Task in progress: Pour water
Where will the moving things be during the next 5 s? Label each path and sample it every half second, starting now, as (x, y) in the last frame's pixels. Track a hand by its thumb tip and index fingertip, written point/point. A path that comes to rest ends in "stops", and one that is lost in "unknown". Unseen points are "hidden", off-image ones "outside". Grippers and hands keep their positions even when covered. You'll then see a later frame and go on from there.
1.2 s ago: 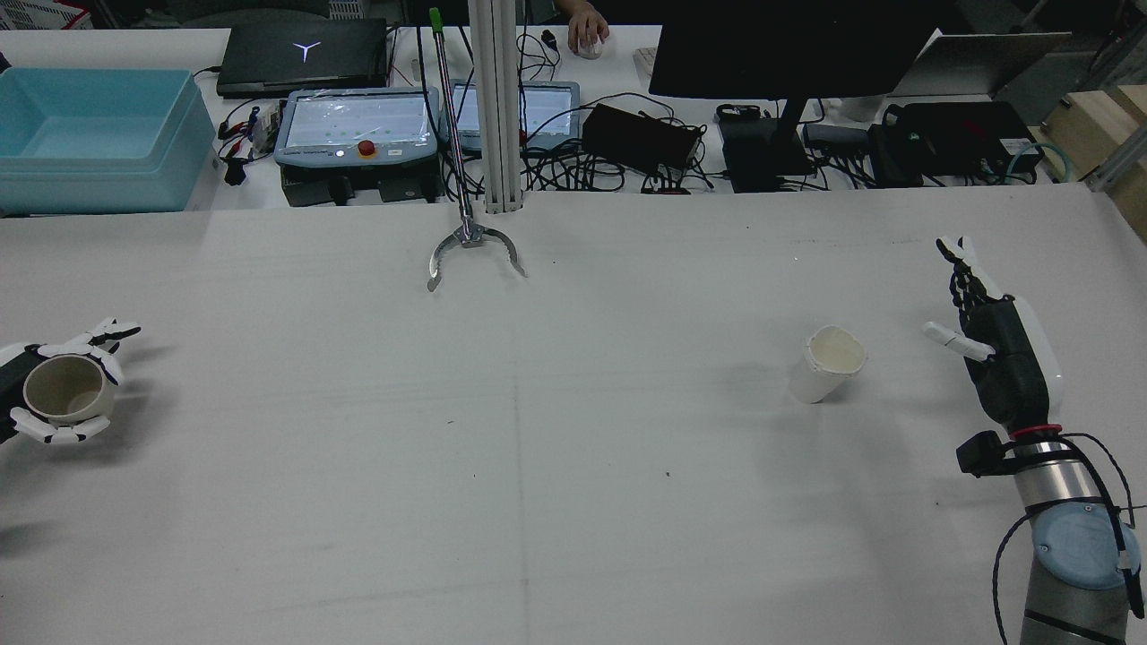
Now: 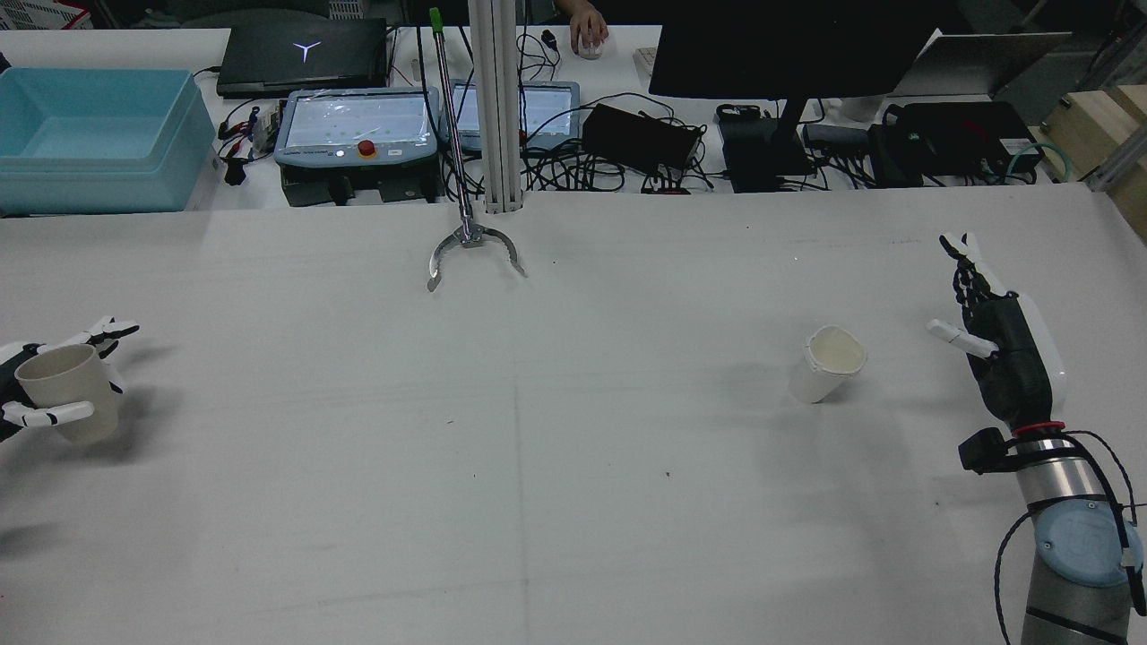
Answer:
beige mug: (70, 392) (66, 388) (60, 378) (52, 380) (44, 382) (38, 384) (36, 385) (38, 384) (41, 383) (54, 374) (151, 342)
white paper cup: (826, 364) (826, 364) (826, 364) (826, 364) (826, 364) (827, 364) (828, 364) (839, 364) (852, 364) (865, 356) (882, 316)
left robot hand: (90, 408)/(138, 326) (90, 408)/(134, 320) (87, 400)/(132, 312) (78, 402)/(123, 313) (69, 404)/(114, 315) (64, 405)/(108, 315) (61, 405)/(106, 315) (63, 404)/(108, 314) (65, 404)/(111, 312) (78, 396)/(125, 304) (177, 368)/(222, 279)
right robot hand: (930, 324)/(943, 237) (926, 327)/(939, 240) (886, 349)/(904, 266) (857, 362)/(877, 280) (829, 375)/(849, 294) (811, 383)/(828, 307) (804, 385)/(813, 320) (813, 380)/(820, 323) (826, 374)/(832, 324) (840, 362)/(846, 316) (856, 324)/(863, 278)

